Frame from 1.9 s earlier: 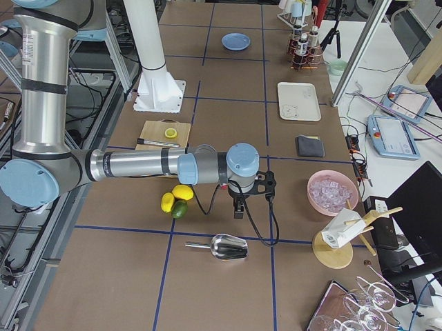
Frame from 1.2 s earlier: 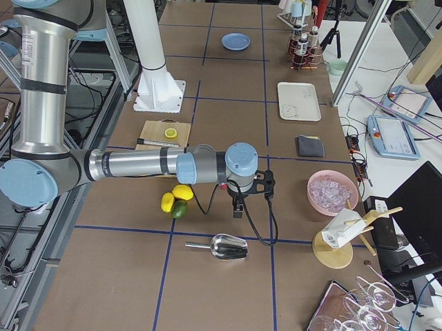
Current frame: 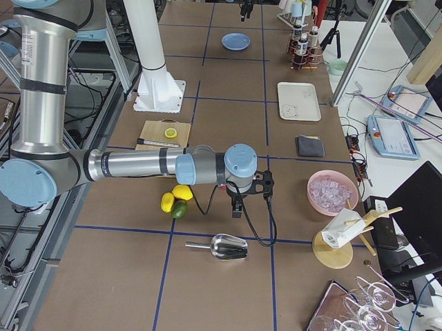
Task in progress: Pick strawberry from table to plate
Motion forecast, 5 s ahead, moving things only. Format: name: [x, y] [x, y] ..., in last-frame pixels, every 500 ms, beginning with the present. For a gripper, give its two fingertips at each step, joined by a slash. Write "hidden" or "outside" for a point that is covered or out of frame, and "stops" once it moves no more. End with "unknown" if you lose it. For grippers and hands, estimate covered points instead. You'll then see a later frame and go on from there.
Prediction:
blue plate: [235, 41] [235, 41] [235, 41] [234, 43] [233, 45] [233, 58] [233, 73] [233, 88] [234, 92] [235, 95] [235, 97]
robot's left gripper: [245, 25]/[239, 28] [245, 33]/[239, 37] [243, 37]/[238, 40] [241, 39]/[237, 41] [237, 41]/[236, 42] [240, 42]/[239, 42] [239, 60]/[239, 60] [231, 85]/[231, 85] [232, 89]/[233, 89] [232, 88]/[233, 89] [239, 74]/[240, 75]
robot's right gripper: [237, 187]/[236, 211] [239, 188]/[240, 211] [240, 189]/[241, 213] [240, 189]/[241, 212] [239, 189]/[241, 212] [239, 189]/[241, 212] [239, 187]/[240, 210] [239, 186]/[240, 210] [239, 186]/[240, 209] [238, 182]/[239, 205] [235, 171]/[236, 192]

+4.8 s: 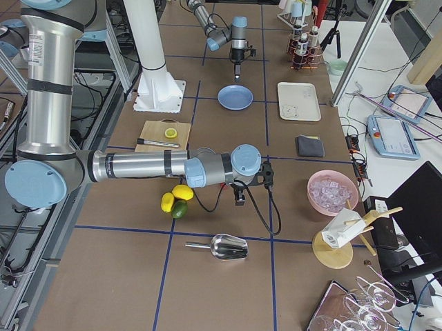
robot's left gripper: [236, 81]/[236, 82] [243, 68]/[244, 68] [245, 66]/[246, 66] [245, 66]/[246, 67] [245, 66]/[246, 67] [245, 66]/[246, 67] [245, 66]/[246, 67] [246, 65]/[246, 66] [247, 61]/[248, 61] [255, 49]/[255, 50] [258, 45]/[258, 46]
robot's right gripper: [235, 175]/[237, 197] [234, 168]/[234, 188] [232, 173]/[232, 191] [227, 175]/[226, 193] [225, 180]/[224, 195] [225, 183]/[224, 193] [227, 177]/[226, 183] [240, 141]/[239, 147] [243, 105]/[241, 110] [240, 90]/[238, 95] [239, 94]/[237, 98]

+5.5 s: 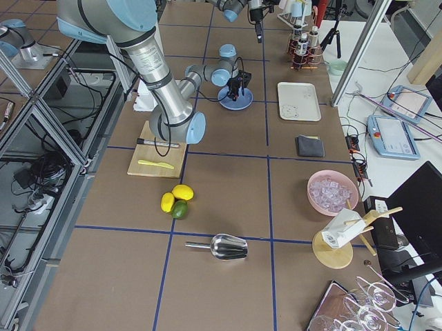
robot's left gripper: [258, 45]/[258, 46] [258, 45]/[258, 46] [258, 45]/[258, 46] [258, 45]/[258, 46] [258, 45]/[258, 46] [261, 39]/[260, 41] [269, 19]/[265, 25] [265, 9]/[261, 14] [259, 5]/[255, 10] [254, 5]/[250, 10] [244, 5]/[241, 9]
robot's right gripper: [236, 97]/[234, 101] [236, 98]/[234, 102] [237, 98]/[235, 102] [239, 95]/[234, 103] [243, 88]/[236, 99] [246, 106]/[242, 119] [254, 130]/[252, 147] [255, 157]/[255, 177] [254, 178]/[255, 200] [247, 187]/[247, 210] [245, 188]/[244, 211]

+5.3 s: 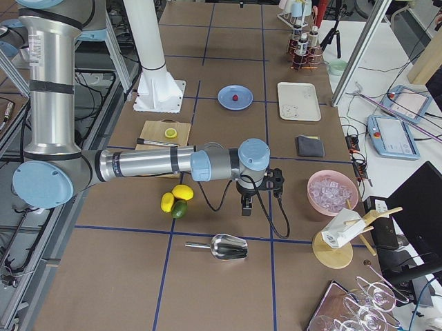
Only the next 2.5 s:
robot's left gripper: [242, 7]/[240, 11] [244, 7]/[241, 11] [250, 5]/[247, 9] outside outside outside
robot's right gripper: [245, 188]/[245, 211] [251, 187]/[251, 209] [255, 193]/[254, 216] [260, 192]/[260, 215] stops

